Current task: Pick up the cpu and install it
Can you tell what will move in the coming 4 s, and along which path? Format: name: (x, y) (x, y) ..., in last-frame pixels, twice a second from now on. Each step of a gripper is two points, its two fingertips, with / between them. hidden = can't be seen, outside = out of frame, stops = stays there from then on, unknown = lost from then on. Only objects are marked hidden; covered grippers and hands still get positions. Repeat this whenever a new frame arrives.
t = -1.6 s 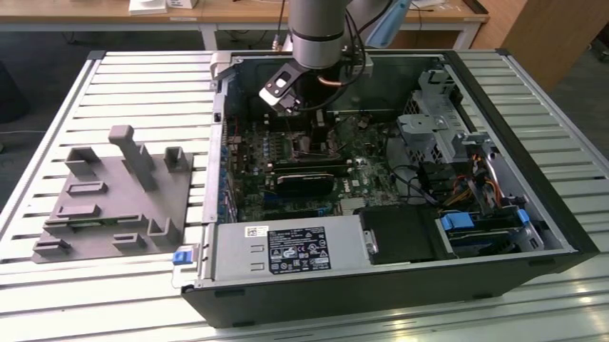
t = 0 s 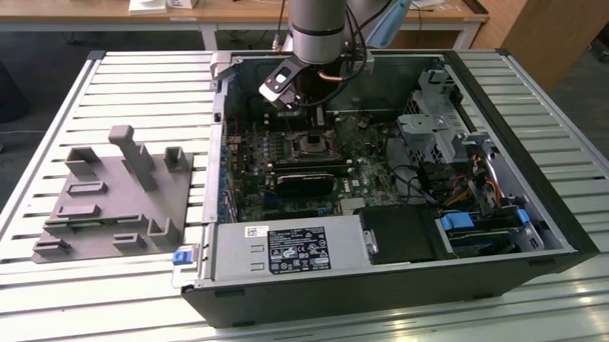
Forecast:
gripper: (314, 145)/(313, 145) (314, 145)/(313, 145) (314, 145)/(314, 144) (314, 142)/(314, 142) (314, 138)/(314, 138) (315, 131)/(315, 131) (316, 126)/(316, 126) (317, 127)/(317, 126) (325, 126)/(325, 126)

